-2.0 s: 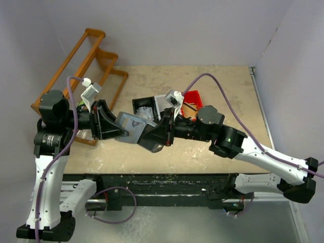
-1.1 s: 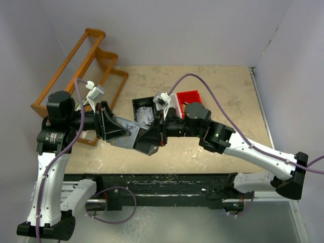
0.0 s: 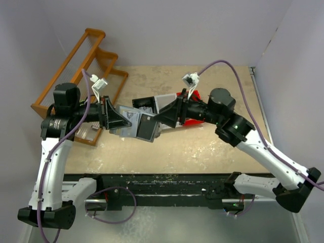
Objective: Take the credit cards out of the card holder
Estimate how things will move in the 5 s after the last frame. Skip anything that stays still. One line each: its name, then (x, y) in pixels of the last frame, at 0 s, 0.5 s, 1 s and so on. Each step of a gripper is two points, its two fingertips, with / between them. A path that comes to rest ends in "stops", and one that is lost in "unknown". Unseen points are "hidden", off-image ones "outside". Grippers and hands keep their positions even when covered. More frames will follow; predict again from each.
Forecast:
grey card holder: (135, 124) (131, 118) (129, 116) (129, 115) (130, 120) (131, 122) (131, 122) (131, 122) (129, 116) (123, 108) (127, 113)
silver credit card: (130, 122) (127, 117) (127, 115) (128, 115) (129, 118) (132, 122) (133, 122) (138, 124) (148, 126) (157, 122) hidden
black credit card: (147, 128) (143, 121) (142, 119) (142, 118) (141, 127) (143, 129) (143, 129) (143, 128) (139, 122) (131, 113) (136, 119)
robot's left gripper: (131, 121)/(131, 122) (127, 116)/(128, 116) (129, 117)/(130, 117) (129, 115)/(130, 116) (130, 120)/(130, 121) (130, 122)/(130, 123) (130, 121)/(130, 122) (130, 121)/(130, 122) (126, 110)/(127, 111) (120, 108)/(122, 109) (123, 113)/(125, 115)
robot's right gripper: (153, 117)/(158, 111) (143, 119)/(145, 115) (137, 126)/(138, 124) (133, 124)/(133, 123) (132, 127)/(132, 127) (136, 130)/(136, 130) (135, 128)/(135, 127) (139, 131)/(139, 131) (155, 134)/(155, 134) (154, 121)/(154, 121) (148, 121)/(148, 121)

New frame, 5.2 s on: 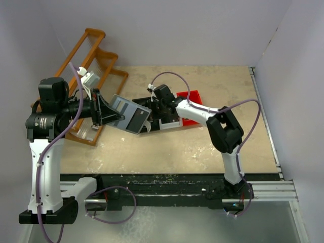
grey card holder: (129, 114) (131, 119) (132, 115) (133, 108) (132, 107) (130, 113) (126, 133) (126, 138) (119, 140) (119, 134) (119, 136)
black credit card: (137, 120) (140, 126) (142, 121) (143, 114) (142, 111) (139, 115) (132, 129) (131, 133) (126, 135) (126, 128) (124, 128)
robot's left gripper: (124, 114)/(125, 116) (125, 120)/(126, 122) (126, 116)/(126, 117) (127, 104)/(127, 105) (127, 104)/(127, 105) (124, 106)/(128, 112) (114, 104)/(123, 121) (119, 116)/(125, 132) (125, 125)/(126, 136) (127, 124)/(127, 125) (127, 116)/(127, 117)
robot's right gripper: (146, 119)/(146, 119) (140, 120)/(146, 119) (147, 110)/(157, 106) (151, 141)/(154, 131) (140, 125)/(140, 119) (136, 119)/(136, 119) (139, 137)/(139, 137) (138, 139)/(138, 139) (132, 140)/(132, 140) (134, 144)/(136, 133) (134, 127)/(134, 120)

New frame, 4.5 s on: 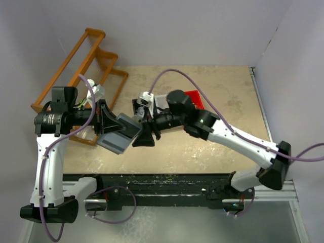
grey card holder: (119, 134) (119, 136) (121, 138) (130, 140) (131, 135) (131, 129) (130, 127) (133, 130) (136, 130) (136, 128) (135, 123)
black credit card: (127, 128) (124, 128) (123, 130) (125, 135) (125, 129) (124, 124) (123, 122) (124, 128) (126, 129) (127, 127) (127, 122)
silver credit card: hidden hidden (120, 148) (133, 150) (134, 144) (137, 137) (138, 133) (143, 134) (145, 134) (146, 131) (145, 126)
robot's left gripper: (127, 126)/(127, 127) (127, 117)/(127, 117) (126, 116)/(127, 123) (128, 128)/(128, 132) (128, 127)/(128, 128) (127, 115)/(127, 115) (128, 114)/(129, 118) (129, 123)/(129, 127) (129, 128)/(129, 129) (129, 130)/(129, 131) (129, 126)/(129, 126)
robot's right gripper: (133, 144)/(135, 134) (135, 128)/(135, 120) (125, 129)/(125, 129) (129, 135)/(129, 134) (131, 126)/(134, 118) (136, 132)/(139, 123) (134, 130)/(135, 129) (139, 132)/(139, 130) (141, 133)/(142, 131) (143, 133)/(143, 131) (146, 118)/(152, 111)

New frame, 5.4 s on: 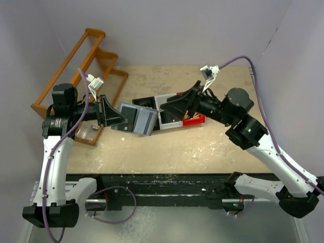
black credit card: (127, 118) (126, 116) (127, 116) (125, 116) (125, 120) (125, 121) (130, 124) (132, 125) (137, 126) (162, 113) (169, 112)
robot's right gripper: (159, 105)/(165, 100) (132, 122)/(136, 119) (132, 120)/(135, 118) (131, 119)/(131, 118) (130, 123)/(130, 123) (131, 125)/(131, 124) (135, 128)/(135, 128) (136, 129)/(136, 126) (140, 127)/(140, 127) (169, 113)/(169, 113) (173, 114)/(173, 114)

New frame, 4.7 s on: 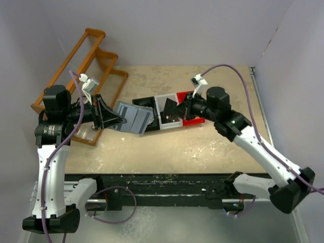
grey card holder: (132, 117) (132, 122) (133, 126) (134, 127) (134, 126) (134, 125) (135, 126) (134, 125) (129, 122) stops
black credit card: (170, 109) (169, 113) (169, 116) (169, 116) (169, 116) (169, 116) (169, 116) hidden hidden hidden hidden
silver credit card: (141, 121) (142, 125) (143, 130) (143, 131) (144, 130) (143, 130) (144, 131) (143, 130) (135, 127) (125, 122) (122, 119)
robot's left gripper: (126, 118)/(126, 119) (124, 121)/(125, 122) (125, 127)/(126, 128) (124, 127)/(124, 128) (124, 125)/(124, 126) (124, 124)/(124, 125) (124, 124)/(124, 125) (124, 123)/(124, 124) (125, 122)/(125, 123) (121, 114)/(125, 125) (121, 117)/(126, 131)
robot's right gripper: (172, 110)/(172, 110) (170, 112)/(171, 112) (168, 114)/(168, 114) (165, 102)/(175, 100) (158, 133)/(159, 123) (153, 135)/(150, 129) (152, 133)/(151, 131) (149, 130)/(148, 123) (131, 132)/(131, 127) (122, 122)/(125, 121) (132, 122)/(134, 121)

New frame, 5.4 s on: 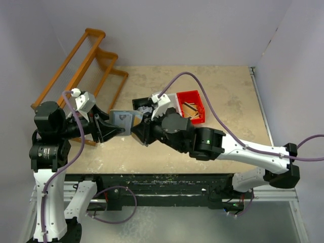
grey card holder: (128, 125) (133, 129) (136, 126) (130, 116) (132, 118) (133, 120) (130, 125) (129, 129) (128, 128) (130, 127) (129, 125)
silver credit card: (123, 124) (126, 127) (128, 126) (124, 116) (126, 118) (127, 120) (127, 125) (127, 128) (127, 127) (130, 127) (134, 127)
robot's left gripper: (122, 120)/(125, 127) (126, 128)/(126, 130) (127, 123)/(127, 124) (123, 115)/(123, 115) (126, 118)/(126, 118) (126, 118)/(127, 119) (127, 123)/(127, 125) (127, 128)/(127, 128) (127, 125)/(127, 126) stops
robot's right gripper: (132, 127)/(134, 126) (137, 136)/(138, 135) (143, 128)/(149, 120) (152, 114)/(158, 109) (131, 125)/(135, 121) (132, 124)/(133, 122) (131, 129)/(131, 129) (135, 135)/(135, 135) (133, 132)/(133, 130) (136, 132)/(136, 132) (136, 134)/(136, 132)

